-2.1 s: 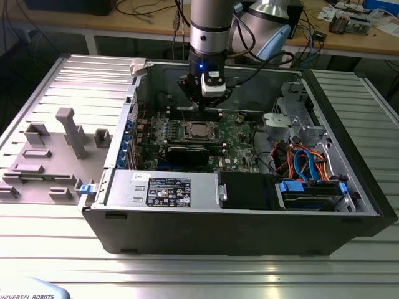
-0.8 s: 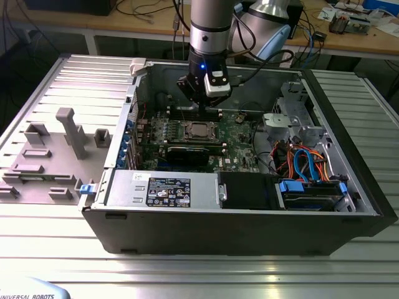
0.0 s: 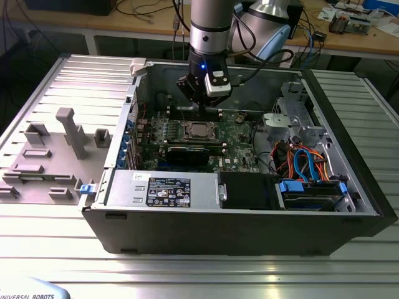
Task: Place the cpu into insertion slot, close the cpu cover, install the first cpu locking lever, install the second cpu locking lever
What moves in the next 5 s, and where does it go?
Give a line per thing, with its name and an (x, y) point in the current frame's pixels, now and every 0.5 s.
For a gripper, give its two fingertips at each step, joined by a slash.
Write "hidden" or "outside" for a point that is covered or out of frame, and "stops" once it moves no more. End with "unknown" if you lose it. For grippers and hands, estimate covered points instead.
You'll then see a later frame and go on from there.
gripper: (202, 115)/(202, 115) (202, 115)/(202, 115) (202, 115)/(202, 115) (202, 115)/(201, 115) (202, 115)/(201, 115) (202, 115)/(201, 115) (199, 115)/(199, 115) (196, 115)/(195, 115) (190, 115)/(190, 115) (190, 115)/(189, 115) (184, 115)/(184, 115)

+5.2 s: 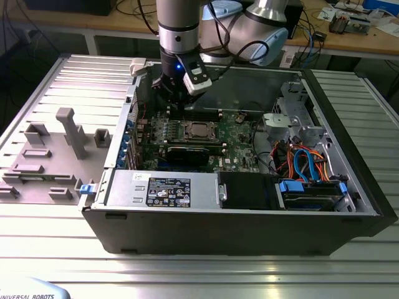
metal CPU locking lever: (183, 114) (183, 114) (183, 114) (183, 114) (183, 114) (183, 114) (184, 113) (185, 113) (186, 113) (186, 113) (193, 115)
gripper: (182, 115)/(182, 115) (177, 114)/(176, 114) (175, 112)/(175, 112) (174, 110)/(174, 110) (174, 107)/(174, 107) (175, 107)/(175, 107) (180, 107)/(180, 107) (182, 107)/(182, 107) stops

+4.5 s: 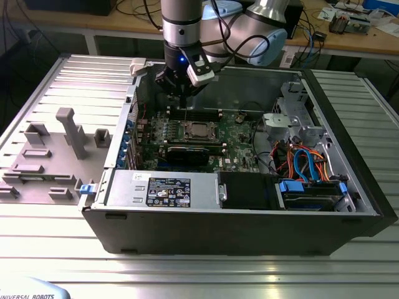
metal CPU locking lever: (186, 113) (193, 115) (197, 116) stops
gripper: (183, 107)/(183, 107) (184, 107)/(184, 107) (186, 109)/(185, 109) (188, 110)/(187, 110) (188, 110)/(188, 110) (188, 110)/(188, 110) (188, 110)/(188, 110) (190, 111)/(189, 111) (191, 111)/(191, 111) (192, 112)/(192, 112) (195, 113)/(195, 113)

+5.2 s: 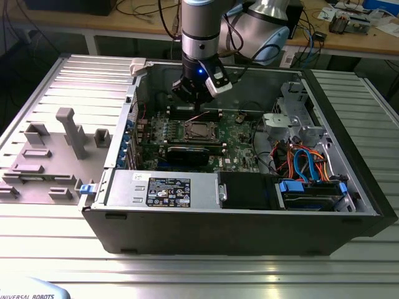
gripper: (197, 113)/(196, 113) (200, 112)/(199, 112) (202, 113)/(201, 113) (203, 115)/(203, 115) (205, 116)/(205, 116) (205, 118)/(205, 118) stops

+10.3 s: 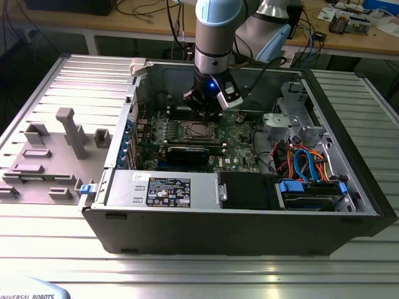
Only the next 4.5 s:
gripper: (206, 121)/(206, 121) (206, 120)/(206, 120) (206, 116)/(206, 116) stops

